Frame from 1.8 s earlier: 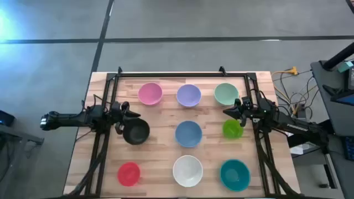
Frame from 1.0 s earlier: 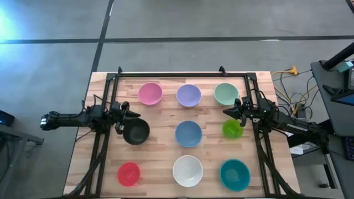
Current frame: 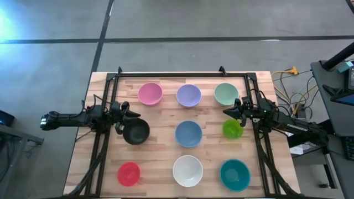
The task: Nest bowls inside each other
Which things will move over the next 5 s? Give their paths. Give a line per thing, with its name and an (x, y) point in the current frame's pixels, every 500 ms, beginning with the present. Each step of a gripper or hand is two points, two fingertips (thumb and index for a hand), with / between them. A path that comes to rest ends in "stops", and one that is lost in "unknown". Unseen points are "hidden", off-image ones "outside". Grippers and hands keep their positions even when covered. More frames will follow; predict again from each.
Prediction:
robot's left gripper: (142, 117)/(141, 120) (142, 117)/(141, 120) (142, 117)/(141, 120) (141, 115)/(141, 117) (96, 77)/(94, 78) (102, 65)/(101, 66) (136, 69)/(136, 72) (151, 126)/(148, 128) (146, 136)/(146, 139) (142, 129)/(143, 132) (141, 129)/(142, 132)
robot's right gripper: (223, 111)/(223, 111) (223, 111)/(223, 111) (223, 108)/(223, 108) (228, 93)/(228, 93) (262, 75)/(262, 75) (249, 62)/(249, 62) (230, 63)/(230, 63) (215, 118)/(215, 118) (220, 127)/(220, 127) (224, 114)/(225, 114) (221, 105)/(224, 102)

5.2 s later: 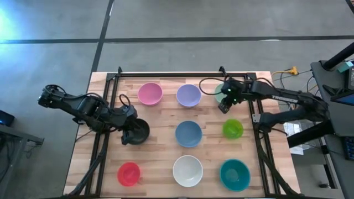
mint green bowl: (226, 94) (226, 94) (226, 94) (226, 94) (226, 93) (221, 95) (210, 102) (185, 125) (177, 134) (182, 132) (187, 131)
robot's left gripper: (141, 129)/(141, 132) (140, 131)/(141, 134) (140, 132)/(140, 135) (140, 132)/(140, 135) (140, 132)/(141, 135) (143, 122)/(144, 125) (149, 130)/(150, 133) (144, 133)/(144, 137) (131, 127)/(131, 130) (126, 131)/(125, 134) (127, 131)/(126, 135)
robot's right gripper: (221, 103)/(224, 100) (217, 105)/(219, 102) (216, 104)/(218, 101) (217, 104)/(218, 103) (219, 102)/(219, 102) (218, 96)/(218, 96) (216, 109)/(216, 109) (188, 142)/(188, 142) (177, 144)/(177, 144) (186, 144)/(186, 144) (188, 145)/(188, 145)

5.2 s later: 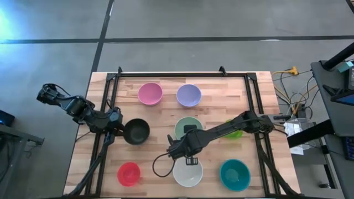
robot's left gripper: (128, 132)/(127, 135) (128, 132)/(128, 135) (128, 132)/(128, 135) (128, 132)/(128, 135) (129, 132)/(128, 136) (129, 133)/(129, 136) (130, 133)/(130, 136) (132, 131)/(132, 135) (126, 122)/(128, 124) (122, 124)/(125, 125) (124, 126)/(127, 127)
robot's right gripper: (189, 145)/(189, 145) (189, 146)/(189, 146) (188, 149)/(188, 148) (184, 149)/(184, 146) (188, 147)/(188, 147) (186, 148)/(186, 148) (185, 147)/(185, 147) (190, 124)/(190, 124) (199, 120)/(199, 120) (203, 118)/(203, 118) (203, 118)/(203, 118)

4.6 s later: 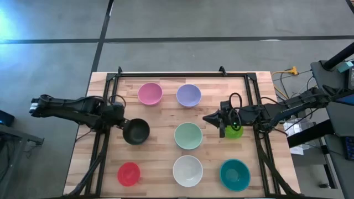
black bowl: (136, 132) (136, 132) (141, 136) (155, 134) (175, 133) (191, 132) (189, 131) (189, 132) (189, 134) stops
hand on the left: outside outside outside outside outside outside outside (48, 17)/(44, 17) (42, 41)/(38, 41) (37, 60)/(33, 60) (31, 87)/(26, 88)
hand on the right: outside outside outside outside outside outside (64, 8)/(67, 17) (54, 28)/(57, 37) (49, 53)/(53, 62) (44, 74)/(49, 84) (48, 97)/(53, 107)
robot's left gripper: (124, 124)/(126, 125) (125, 127)/(127, 128) (133, 131)/(134, 131) (154, 122)/(154, 122) (183, 125)/(183, 125) (185, 124)/(185, 124) (182, 121)/(182, 121) (183, 121)/(183, 121) (183, 124)/(183, 124) (182, 126)/(183, 128) (180, 115)/(183, 120)
robot's right gripper: (203, 118)/(203, 118) (203, 118)/(203, 118) (203, 118)/(203, 118) (204, 119)/(204, 119) (216, 114)/(216, 114) (224, 117)/(224, 117) (222, 118)/(222, 118) (222, 119)/(222, 119) (222, 118)/(222, 118) (222, 118)/(222, 118) (217, 122)/(217, 122)

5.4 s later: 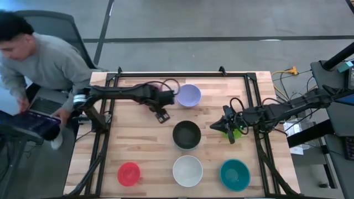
pink bowl: (150, 94) (150, 94) (150, 94) (153, 97) (164, 111) (179, 123) (185, 128) (189, 132) stops
hand on the left: (25, 110)/(21, 113) (17, 134)/(11, 139) (13, 158)/(7, 163) (13, 175)/(8, 181) (10, 185)/(6, 192) (8, 189)/(4, 195) (7, 191)/(4, 196) (6, 195)/(2, 198) (8, 190)/(3, 195) (12, 169)/(7, 175) (16, 141)/(11, 146)
hand on the right: (52, 115)/(59, 125) (47, 136)/(55, 144) (45, 155)/(56, 164) (48, 168)/(59, 176) (46, 177)/(58, 186) (45, 177)/(57, 187) (44, 180)/(56, 189) (46, 188)/(55, 195) (49, 187)/(57, 190) (49, 167)/(59, 170) (51, 140)/(60, 145)
robot's left gripper: (159, 107)/(162, 112) (150, 100)/(154, 104) (153, 101)/(157, 105) (156, 106)/(156, 106) (168, 120)/(168, 120) (174, 139)/(174, 139) (183, 139)/(183, 139) (179, 142)/(179, 142) (178, 143)/(178, 144) (181, 138)/(177, 143) (180, 121)/(181, 124)
robot's right gripper: (210, 127)/(210, 127) (209, 127)/(209, 127) (209, 126)/(209, 126) (209, 126)/(209, 126) (209, 125)/(209, 125) (214, 123)/(214, 123) (221, 120)/(221, 120) (221, 120)/(221, 120) (221, 120)/(221, 120) (221, 120)/(221, 120) (211, 120)/(211, 120)

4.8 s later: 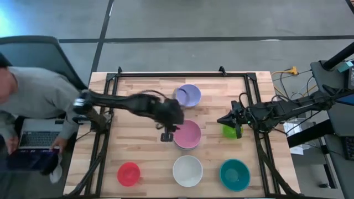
lavender bowl: (189, 96) (189, 96) (189, 96) (189, 96) (189, 95) (194, 100) (201, 106) (194, 120) (186, 128) (187, 132) (188, 133)
hand on the left: (15, 148)/(10, 154) (18, 126)/(13, 131) (17, 113)/(12, 118) (24, 94)/(20, 98) (57, 60)/(52, 64) outside outside outside outside outside outside
hand on the right: (50, 148)/(60, 153) (51, 125)/(60, 129) (47, 112)/(55, 116) (54, 96)/(64, 103) (81, 65)/(88, 73) (105, 38)/(109, 45) (125, 14)/(126, 22) (151, 3)/(151, 9) (188, 1)/(187, 5) (223, 1)/(222, 4) (249, 1)/(251, 3)
robot's left gripper: (181, 124)/(180, 128) (169, 117)/(169, 120) (158, 109)/(157, 111) (152, 108)/(152, 110) (150, 107)/(150, 109) (148, 108)/(147, 110) (143, 108)/(142, 110) (142, 109)/(141, 111) (140, 110)/(139, 113) stops
robot's right gripper: (217, 121)/(217, 121) (201, 116)/(201, 115) (195, 111)/(194, 106) (188, 107)/(187, 102) (190, 108)/(190, 106) (190, 102)/(190, 102) (203, 108)/(203, 108) (193, 136)/(193, 136) (183, 146)/(183, 146) (186, 148)/(186, 148) (187, 147)/(187, 146)

